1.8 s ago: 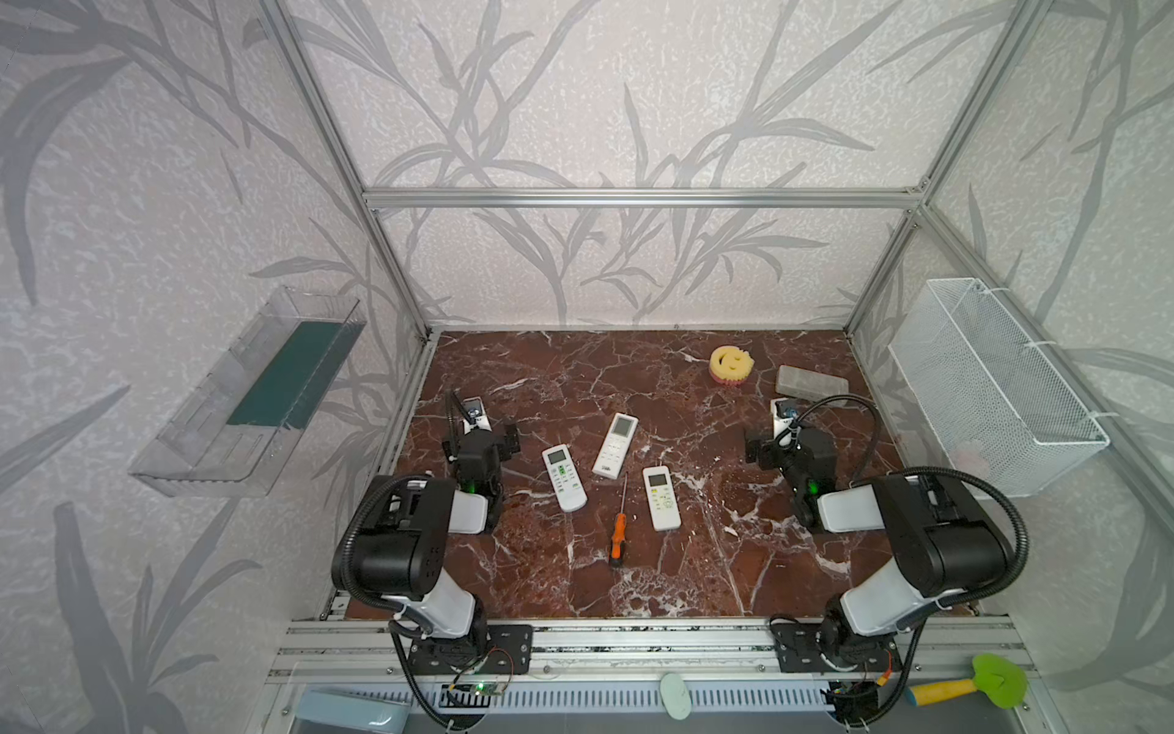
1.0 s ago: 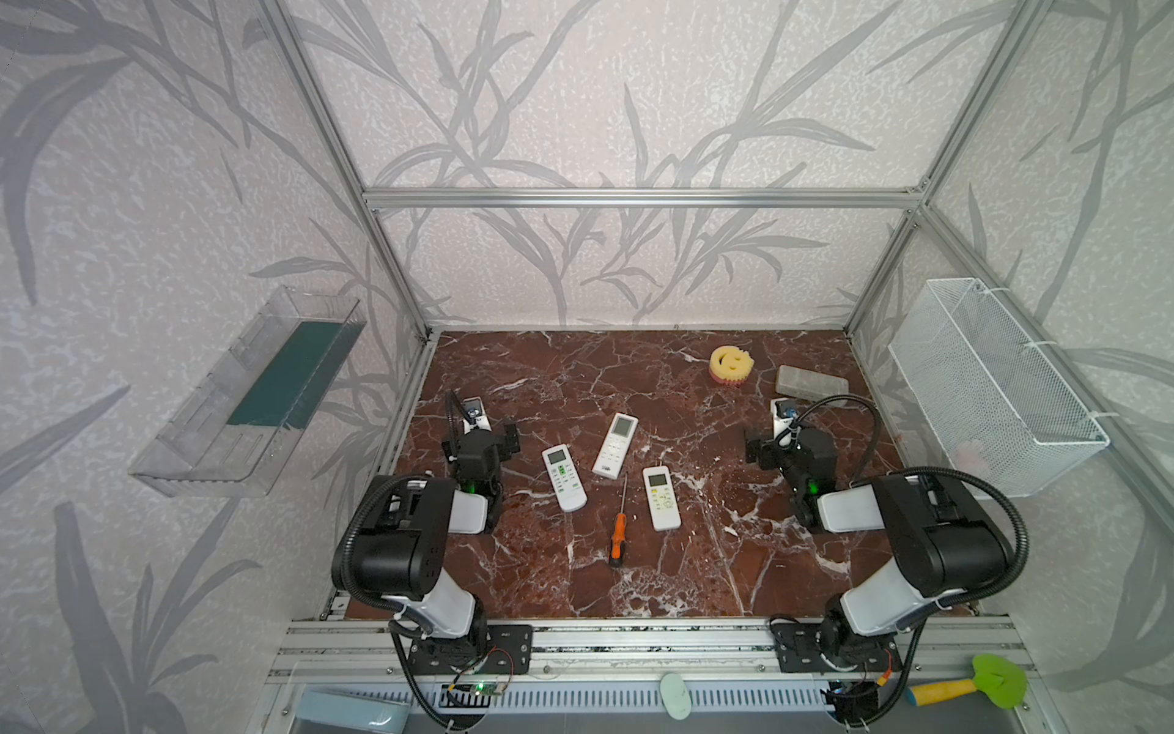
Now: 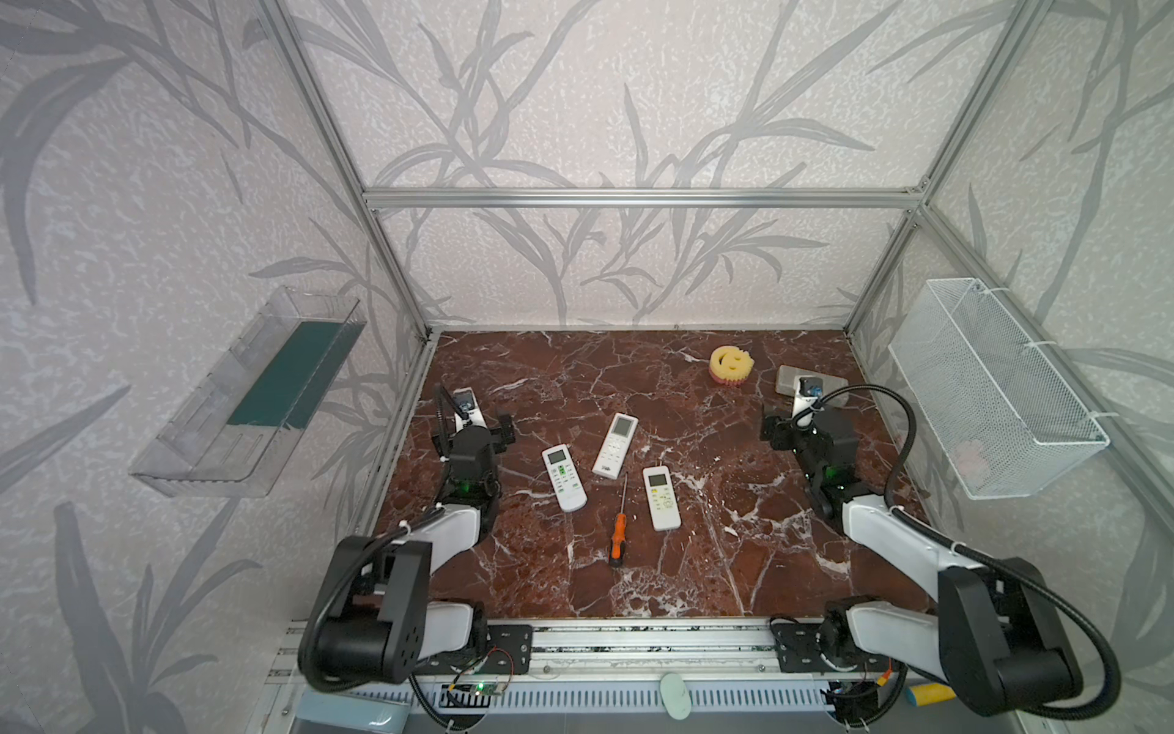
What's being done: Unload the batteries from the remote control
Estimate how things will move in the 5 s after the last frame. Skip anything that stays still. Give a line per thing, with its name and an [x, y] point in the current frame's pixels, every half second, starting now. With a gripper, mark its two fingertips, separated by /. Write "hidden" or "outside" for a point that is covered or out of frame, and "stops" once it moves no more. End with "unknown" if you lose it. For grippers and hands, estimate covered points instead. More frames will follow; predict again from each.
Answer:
white remote control with yellow buttons: [660, 497] hidden hidden hidden hidden [653, 470] [654, 457] [655, 444] [657, 433] [663, 425] [665, 424]
robot's left gripper: [447, 416]/[494, 405] [461, 405]/[503, 390] [540, 432]/[575, 431] [544, 435]/[579, 435] [545, 436]/[580, 435] [583, 431]/[611, 429] [635, 437]/[651, 438] [650, 426]/[654, 426] [655, 417]/[658, 419] [664, 406]/[665, 410] [668, 404]/[668, 408]
robot's right gripper: [763, 403]/[803, 402] [679, 487]/[713, 478] [647, 514]/[680, 505] [651, 522]/[679, 514] [653, 519]/[677, 512] [645, 494]/[668, 486] [640, 484]/[662, 475] [645, 477]/[667, 465] [670, 454]/[694, 436] [673, 466]/[684, 449] [668, 456]/[672, 448]

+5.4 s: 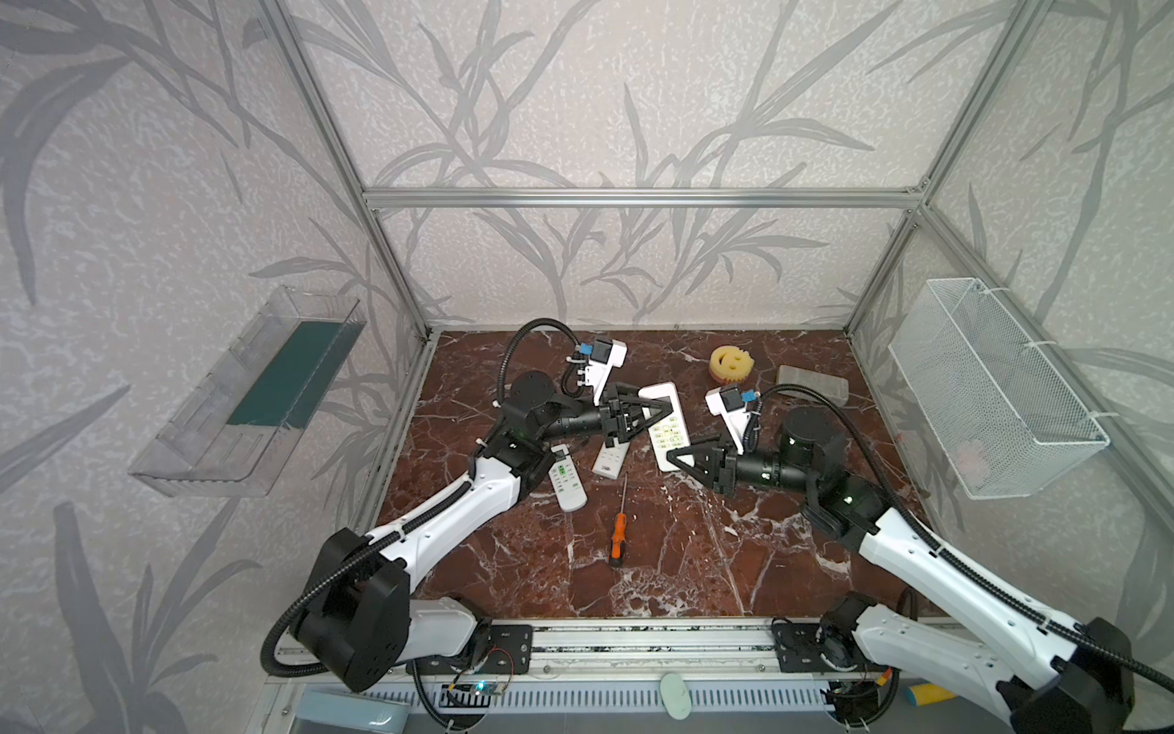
white remote control with yellow buttons: [664, 428] [654, 433] [643, 438] [636, 433] [633, 435] [638, 426] [653, 412] [661, 407] [667, 412] [673, 421] [675, 428]
small white battery cover: hidden hidden hidden hidden hidden [657, 435] [675, 421] [683, 417] [688, 423] [692, 432] [694, 441]
robot's left gripper: [665, 401]/[669, 411] [613, 390]/[635, 395] [590, 408]/[613, 390] [612, 425]/[626, 407] [624, 422]/[627, 418] [625, 416]/[628, 414] [647, 397]/[649, 396] [647, 398]/[648, 397] [654, 403]/[655, 401] [663, 414]/[665, 413] [667, 416]/[669, 415]
robot's right gripper: [667, 456]/[669, 452] [679, 450]/[685, 445] [662, 446]/[667, 440] [655, 442]/[660, 436] [648, 458]/[667, 433] [689, 426]/[720, 419] [677, 420]/[692, 428] [676, 414]/[682, 418] [682, 420]/[690, 427] [701, 437]/[709, 445] [693, 430]/[706, 438]

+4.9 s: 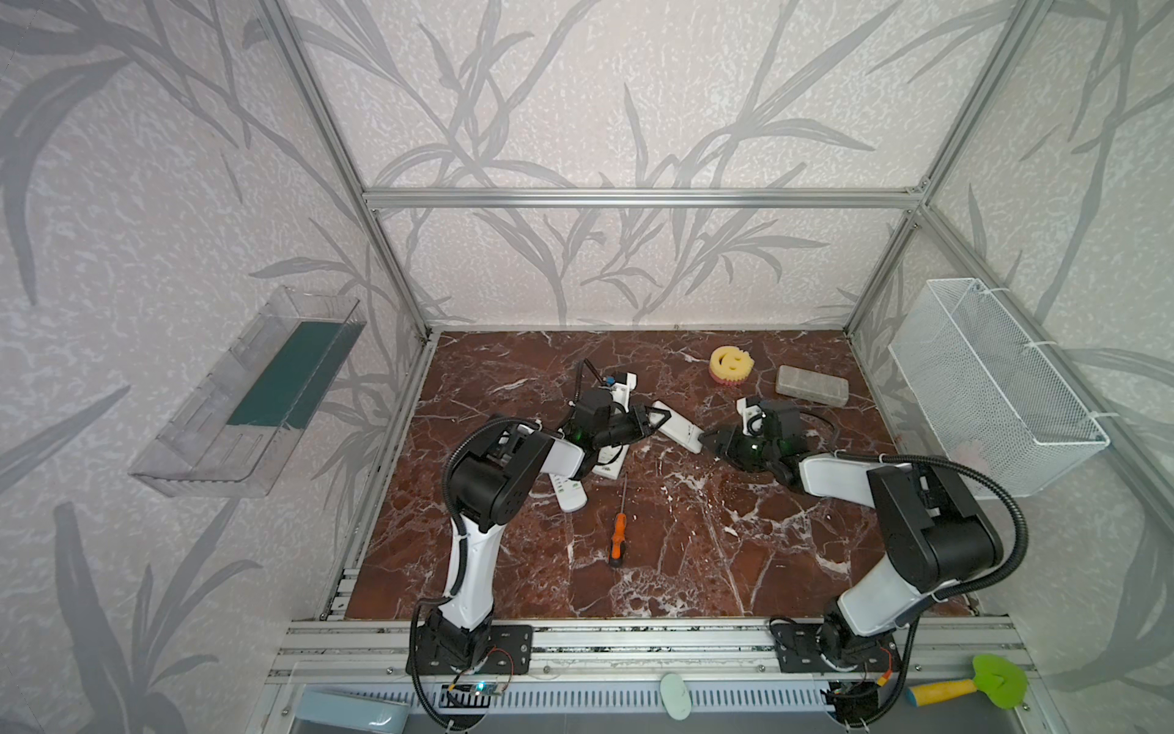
white remote control with yellow buttons: [675, 428] [673, 429] [670, 422] [679, 470] [679, 495] stops
orange and black screwdriver: [618, 528] [618, 528] [618, 528] [618, 528] [618, 528] [618, 528] [618, 528] hidden hidden [624, 503] [622, 509]
small dark battery: hidden [692, 439] [686, 433] [693, 488] [692, 513] [692, 508] [692, 508] [692, 508] [692, 508] hidden [692, 508]
robot's left gripper: [667, 416]/[669, 414] [666, 418]/[668, 416] [658, 411]/[661, 409] [673, 457]/[675, 456] [672, 478]/[679, 476] [654, 456]/[668, 454] [619, 468]/[642, 474] [614, 533]/[642, 544] [610, 539]/[620, 542] [608, 520]/[617, 524] [615, 537]/[624, 541]
robot's right gripper: [698, 437]/[710, 446] [688, 441]/[703, 447] [704, 435]/[722, 439] [705, 459]/[722, 460] [709, 474]/[724, 474] [707, 482]/[722, 483] [704, 491]/[718, 491] [698, 496]/[711, 496] [691, 478]/[704, 473] [646, 542]/[648, 507] [627, 548]/[622, 522]

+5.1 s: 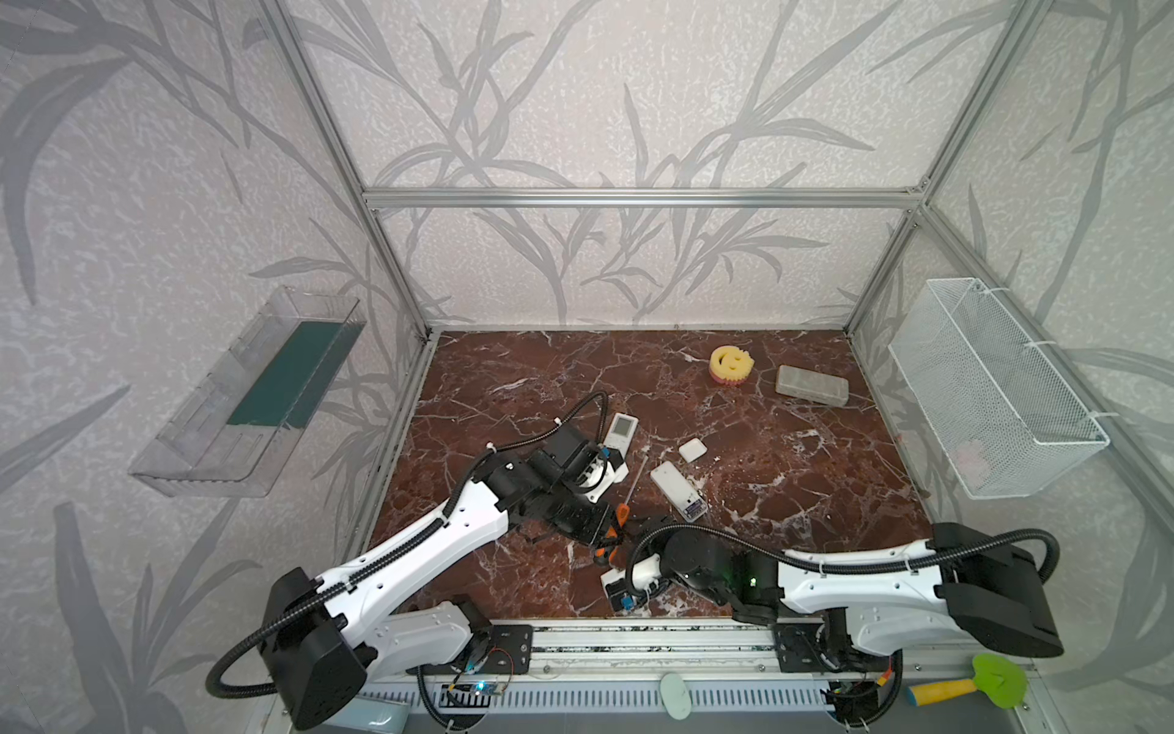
orange and black screwdriver: [622, 510] [616, 510] [622, 525] hidden [681, 409] [666, 417] [667, 427] [670, 439] [675, 448] hidden hidden
robot's left gripper: [614, 538]/[623, 542] [607, 536]/[616, 539] [612, 546]/[621, 548] [601, 434]/[627, 443] [633, 463]/[651, 483] [657, 452]/[671, 472] [664, 469]/[664, 469] [658, 470]/[658, 470] [649, 461]/[661, 477] [644, 476]/[669, 490] [658, 502]/[679, 503]
robot's right gripper: [625, 544]/[621, 520] [633, 534]/[635, 510] [615, 529]/[615, 521] [629, 491]/[634, 481] [662, 424]/[669, 420] [646, 437]/[652, 433] [652, 429]/[666, 424] [664, 417]/[682, 418] [662, 420]/[670, 420] [693, 444]/[703, 439] [693, 454]/[702, 447]

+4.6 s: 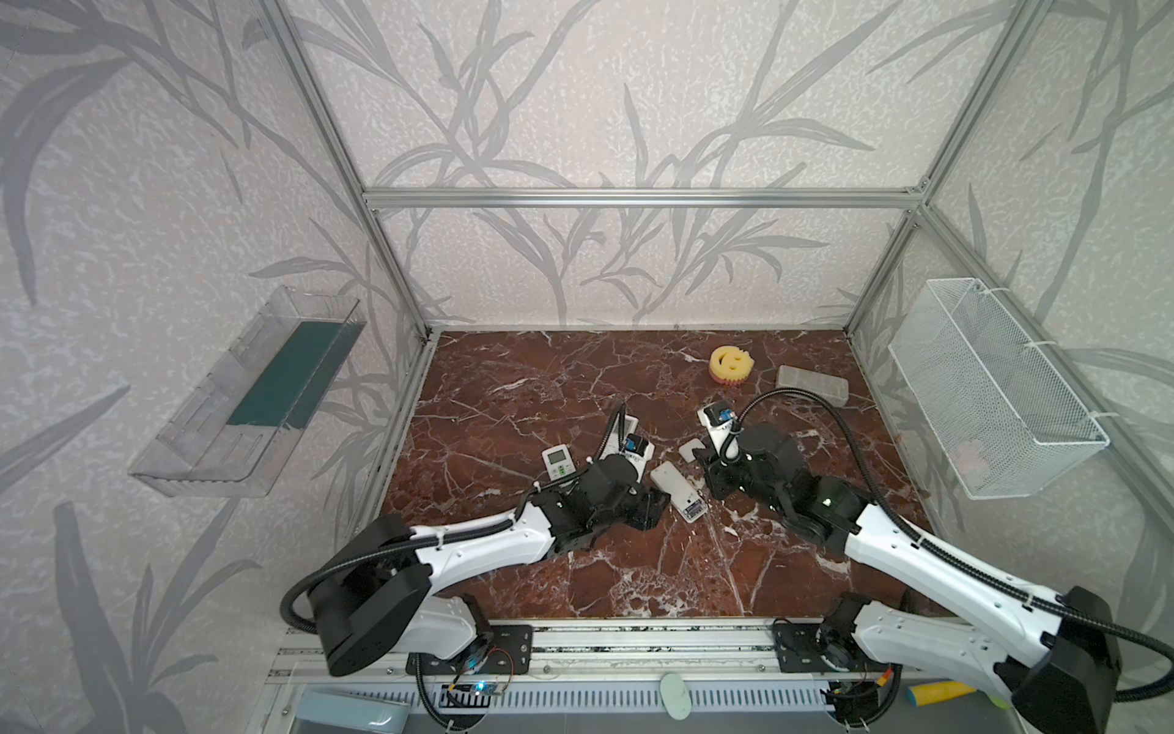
small dark battery: [692, 508] [692, 508] [692, 508] [689, 510] [688, 510] [686, 509] [685, 508] [684, 506] [683, 506] [741, 545] [776, 581]
robot's left gripper: [647, 490]/[670, 498] [659, 503]/[680, 503] [662, 488]/[675, 486] [664, 486]/[676, 484] [665, 489]/[678, 487] [670, 485]/[683, 483] [677, 476]/[690, 475] [662, 484]/[676, 483] [670, 527]/[676, 527] stops
robot's right gripper: [694, 450]/[703, 445] [694, 456]/[703, 450] [692, 453]/[701, 447] [683, 456]/[692, 451] [679, 465]/[687, 458] [671, 467]/[678, 458] [668, 470]/[673, 461] [678, 458]/[686, 453] stops

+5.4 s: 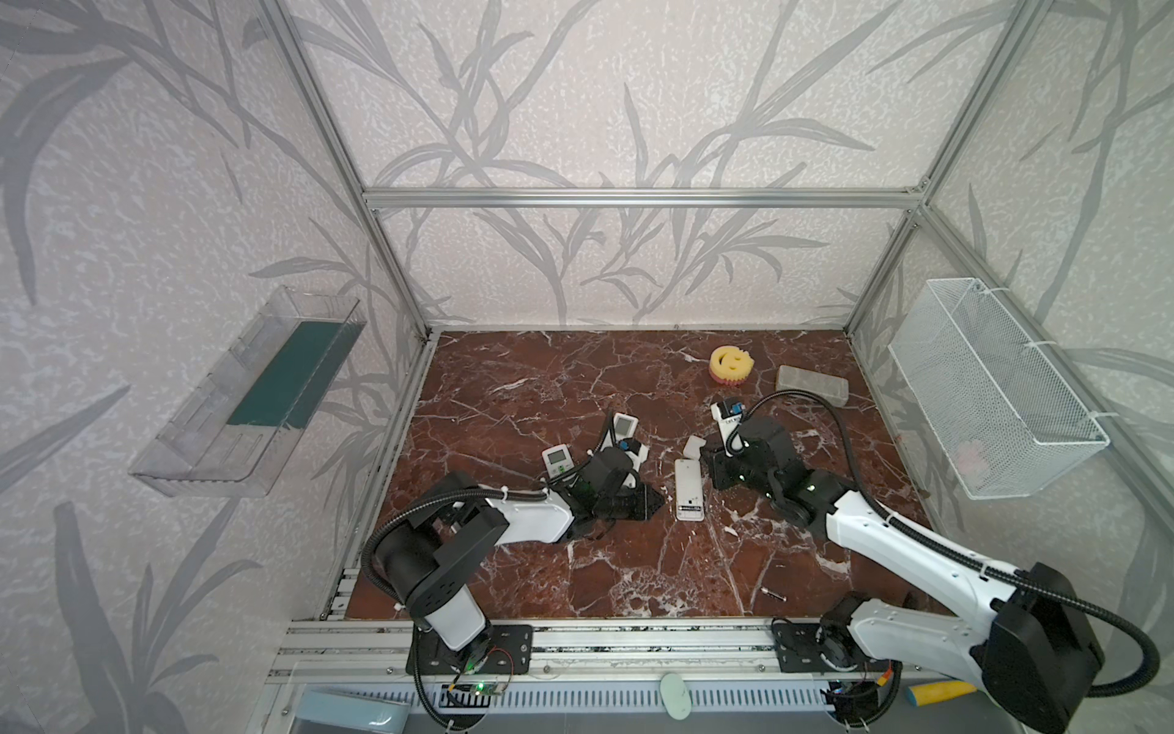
orange and black screwdriver: hidden hidden hidden [704, 472] hidden hidden hidden hidden [697, 466] [688, 468] [681, 470]
robot's left gripper: [661, 501]/[666, 501] [663, 498]/[668, 498] [678, 511]/[683, 511] [665, 509]/[671, 509] [658, 498]/[668, 498] [646, 487]/[658, 485] [678, 492]/[691, 505] [684, 482]/[692, 491] [686, 498]/[687, 498] [680, 499]/[680, 499] [650, 471]/[663, 480]
robot's right gripper: [702, 449]/[712, 446] [704, 430]/[714, 428] [675, 418]/[684, 416] [678, 429]/[686, 427] [691, 449]/[700, 447] [670, 453]/[679, 448] [681, 433]/[691, 432] [688, 436]/[698, 436] [692, 428]/[714, 426] [679, 448]/[686, 444] [670, 466]/[681, 459]

